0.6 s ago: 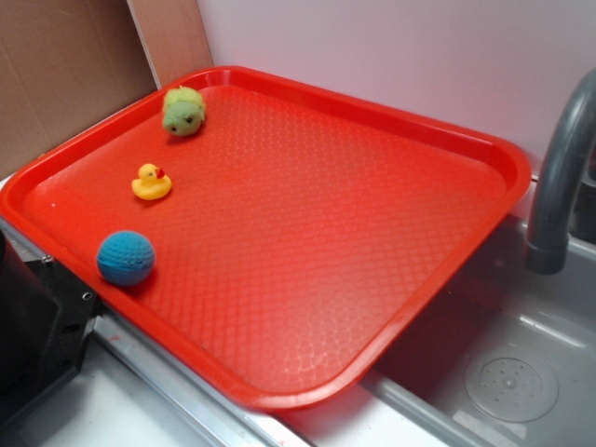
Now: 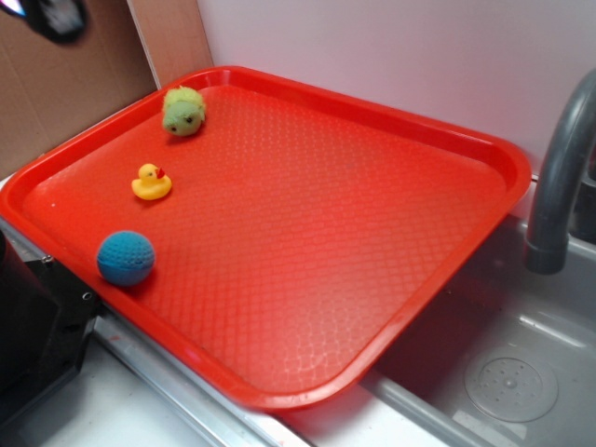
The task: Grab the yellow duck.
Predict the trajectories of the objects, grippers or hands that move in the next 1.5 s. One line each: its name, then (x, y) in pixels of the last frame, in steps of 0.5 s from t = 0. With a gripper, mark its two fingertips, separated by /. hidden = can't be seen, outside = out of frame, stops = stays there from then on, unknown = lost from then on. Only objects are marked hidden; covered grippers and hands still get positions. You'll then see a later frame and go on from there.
yellow rubber duck: (152, 183) (151, 182) (146, 177) (141, 172)
robot's right gripper: (21, 14)/(62, 34) (130, 117)/(157, 147) (162, 170)/(181, 195) (156, 181)/(176, 203)

